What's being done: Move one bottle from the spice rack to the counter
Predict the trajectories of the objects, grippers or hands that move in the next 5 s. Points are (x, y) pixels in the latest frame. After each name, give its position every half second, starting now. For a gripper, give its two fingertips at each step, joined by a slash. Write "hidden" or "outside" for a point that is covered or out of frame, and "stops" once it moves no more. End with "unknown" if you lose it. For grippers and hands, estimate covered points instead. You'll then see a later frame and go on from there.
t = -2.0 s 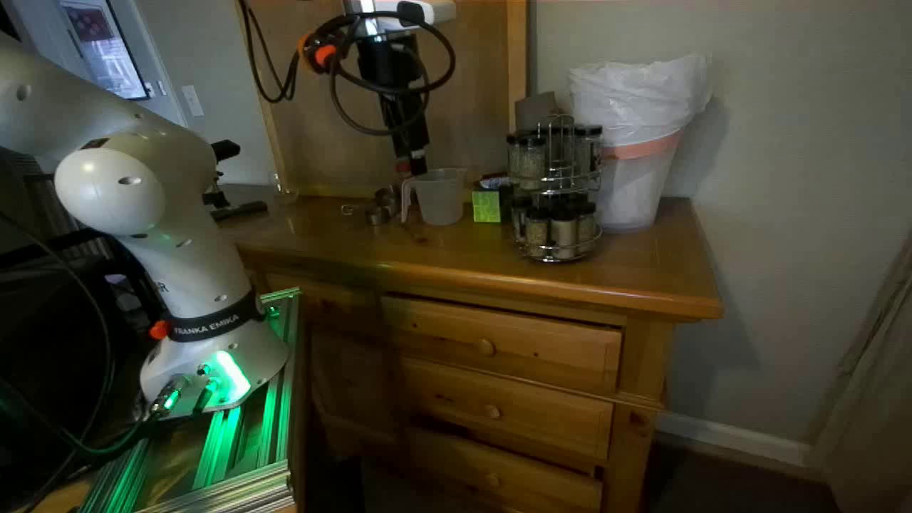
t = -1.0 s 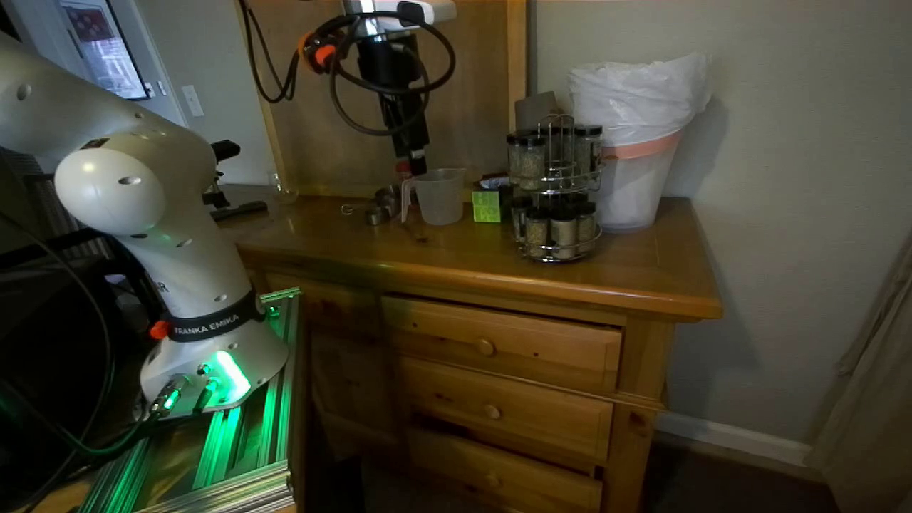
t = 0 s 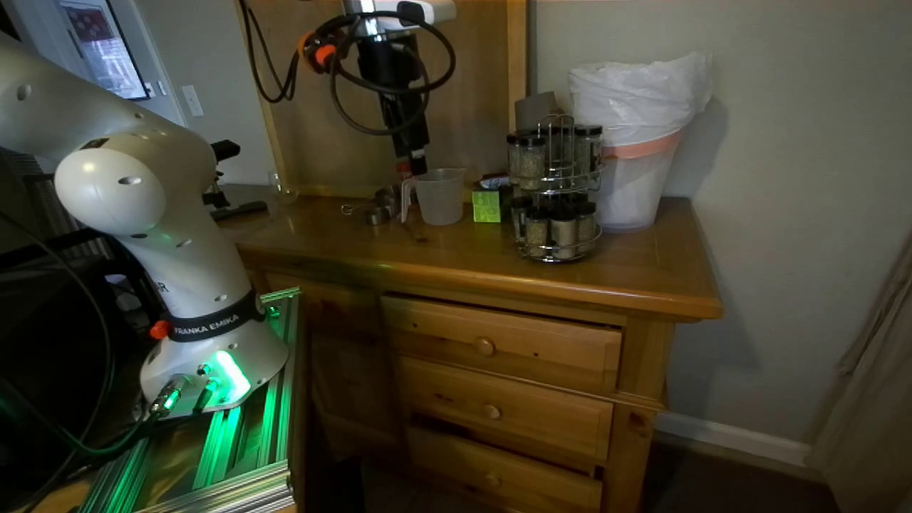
gripper: (421, 172)/(406, 157) (447, 120)/(419, 125) (466, 97)/(428, 106) (473, 86)/(427, 91) (487, 97)/(435, 88) (490, 114)/(439, 102) (529, 173)/(477, 156) (537, 171)/(484, 156) (540, 166)/(487, 153) (553, 135)/(499, 132) (540, 140)/(488, 137)

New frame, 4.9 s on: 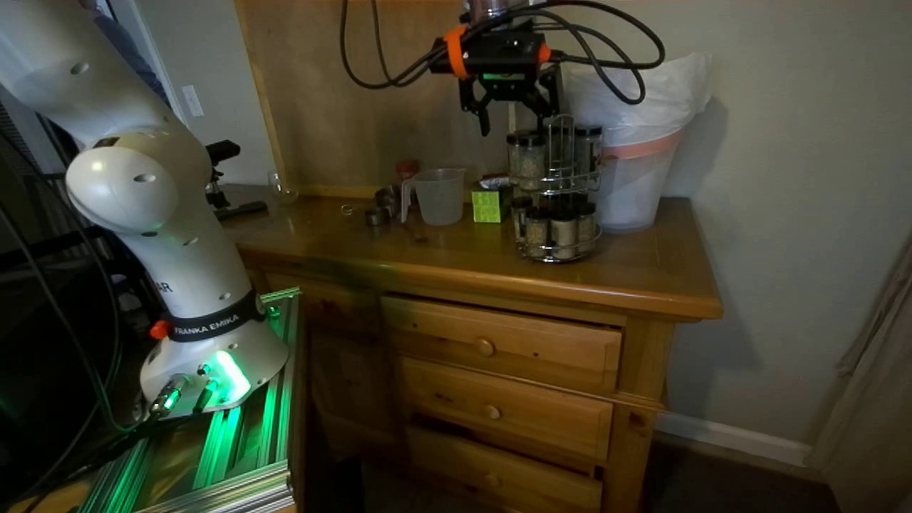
glass spice bottle with black lid: (532, 162) (532, 162) (532, 162) (532, 162) (532, 162) (531, 162) (530, 162) (530, 162) (529, 162) (531, 155) (532, 140)
gripper: (540, 137)/(489, 134) (542, 153)/(490, 151) (548, 157)/(496, 155) (548, 154)/(497, 152) (558, 149)/(508, 148) (555, 151)/(518, 151) (559, 155)/(515, 154) (549, 154)/(512, 154) (544, 154)/(516, 155) (545, 152)/(519, 153) (548, 127)/(521, 130)

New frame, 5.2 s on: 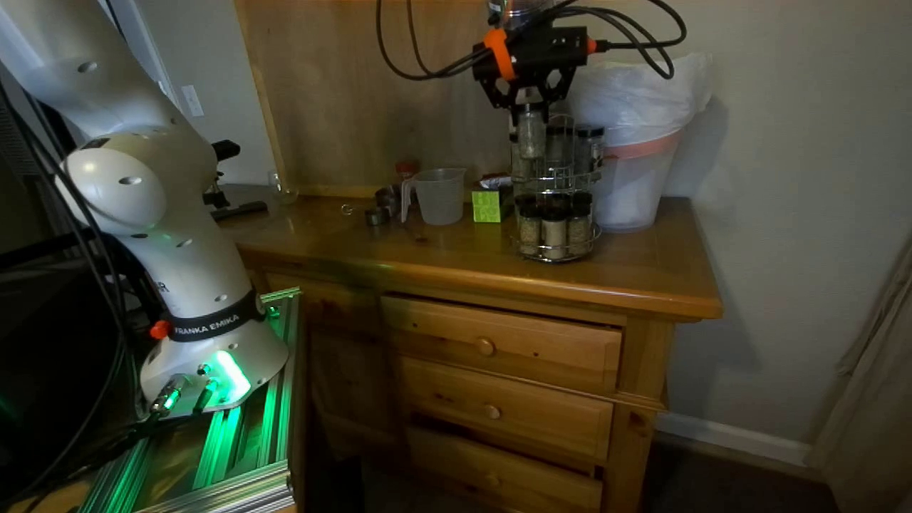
glass spice bottle with black lid: (532, 131) (486, 110) (436, 119) (424, 145) (430, 171) (451, 206) (467, 216) (471, 215) (474, 216) (471, 222) (467, 225)
gripper: (544, 122)/(517, 125) (503, 102)/(476, 103) (442, 108)/(418, 108) (432, 152)/(409, 154) (444, 162)/(421, 165) (463, 202)/(442, 204) (480, 208)/(459, 209) (485, 200)/(466, 200) (487, 210)/(468, 209) (485, 213)/(467, 212) (481, 217)/(463, 215)

